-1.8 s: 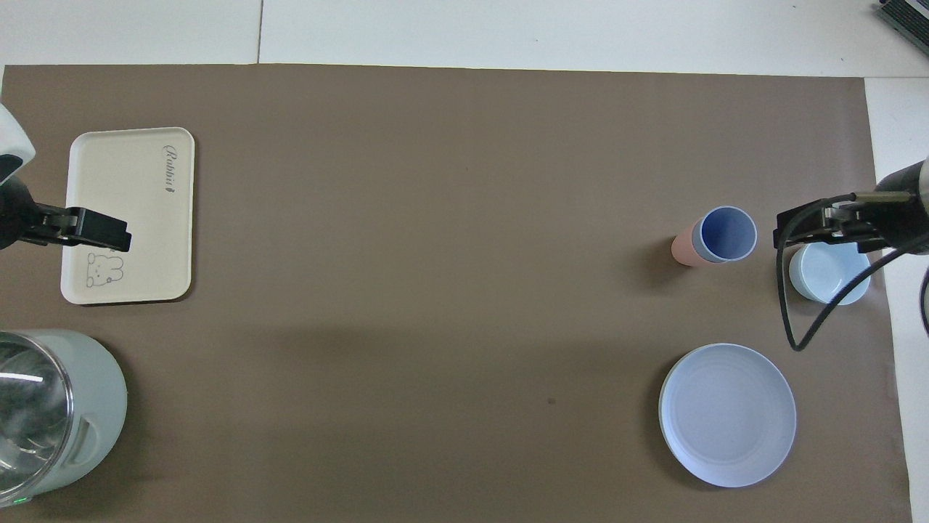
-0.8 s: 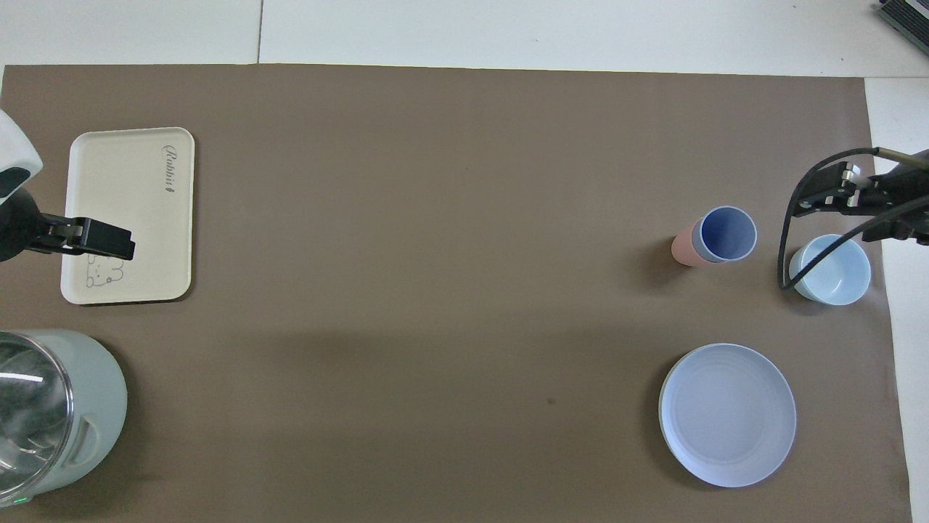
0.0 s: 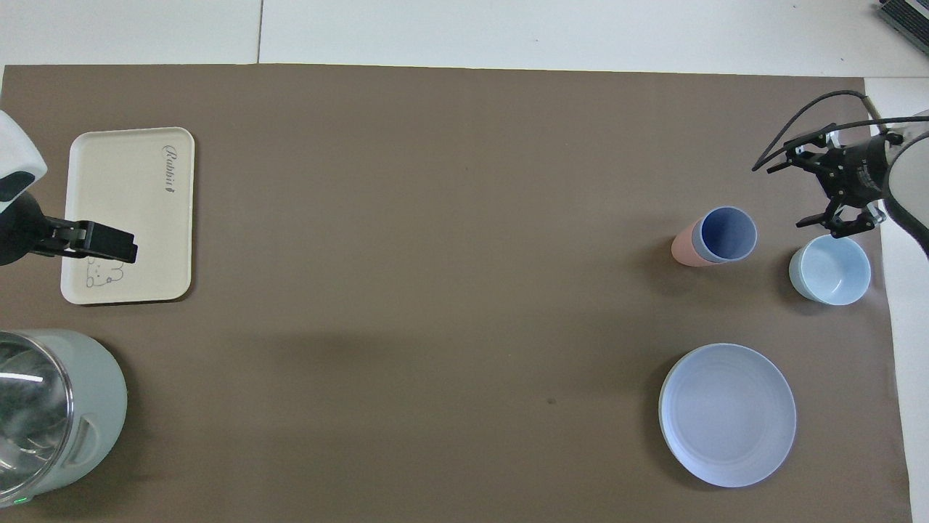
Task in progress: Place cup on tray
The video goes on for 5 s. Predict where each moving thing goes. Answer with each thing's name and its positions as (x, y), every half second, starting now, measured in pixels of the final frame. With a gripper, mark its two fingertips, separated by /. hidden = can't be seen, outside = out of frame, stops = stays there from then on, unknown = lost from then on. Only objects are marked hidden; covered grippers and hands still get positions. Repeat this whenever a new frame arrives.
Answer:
blue cup: (717, 237) (717, 237) (717, 237) (716, 238) (697, 245) (641, 250) (571, 246) (526, 239) (507, 236) stops
pink cup: (703, 241) (703, 241) (703, 241) (702, 242) (685, 248) (634, 253) (570, 251) (528, 245) (510, 243) stops
robot's left gripper: (128, 252)/(52, 248) (128, 253)/(52, 248) (130, 254)/(54, 249) (132, 255)/(56, 250) (132, 257)/(56, 252) (143, 253)/(68, 251) (291, 240)/(222, 261) (423, 208)/(363, 248) (472, 213)/(417, 254) (504, 230)/(456, 261) (480, 241)/(475, 244)
robot's right gripper: (799, 220)/(772, 170) (767, 241)/(748, 192) (728, 258)/(714, 209) (712, 272)/(699, 223) (685, 275)/(673, 237) (636, 274)/(619, 233) (565, 281)/(552, 235) (531, 276)/(521, 227) (517, 275)/(509, 226) stops

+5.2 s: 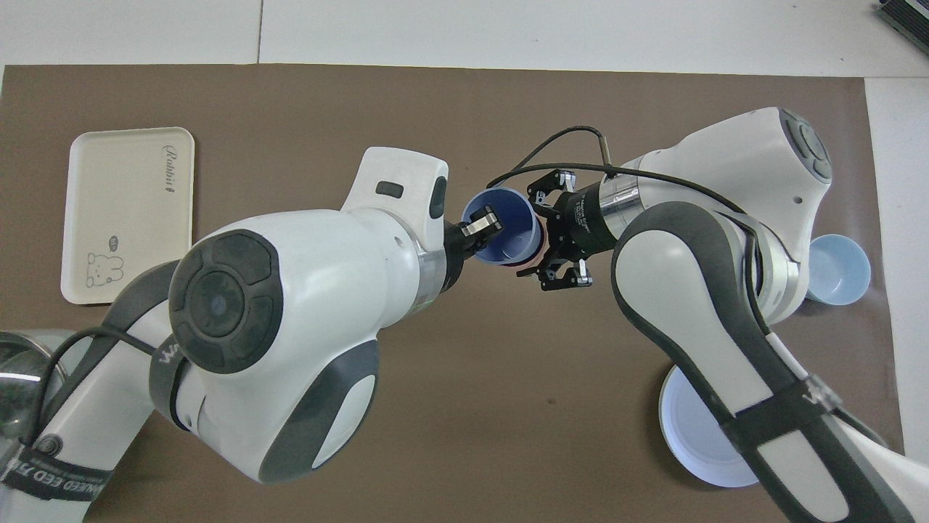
blue cup: (504, 228) (385, 178) (159, 186) (105, 195) (113, 202) (112, 202) (112, 202) hidden (112, 202) stops
pink cup: (514, 238) (529, 231) (617, 231) (676, 241) (701, 240) stops
robot's left gripper: (477, 238)/(474, 240) (359, 197)/(356, 200) (115, 197)/(111, 199) (71, 202)/(68, 203) (77, 202)/(67, 206) (77, 182)/(27, 200) (130, 215)/(61, 213) (204, 274)/(138, 263) (167, 257)/(89, 251) (142, 245)/(59, 239) (135, 236)/(52, 231)
robot's right gripper: (520, 270)/(514, 221) (531, 266)/(525, 217) (619, 262)/(611, 217) (668, 267)/(661, 227) (691, 264)/(687, 224) (691, 270)/(686, 223) (708, 264)/(704, 212) (769, 270)/(749, 217) (803, 278)/(753, 256) (809, 253)/(743, 249) (841, 229)/(765, 232)

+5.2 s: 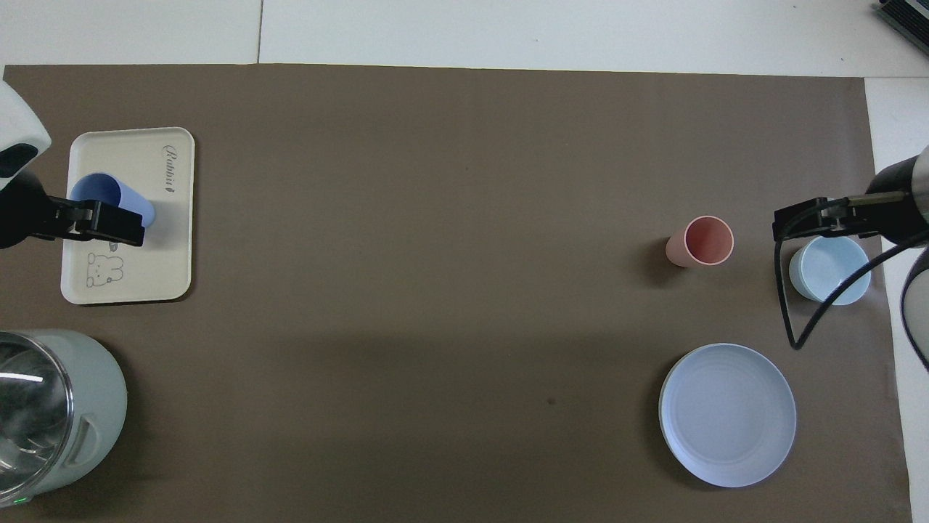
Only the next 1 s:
robot's right gripper: (857, 229)/(778, 231) (855, 237)/(774, 240) (848, 247)/(768, 243)

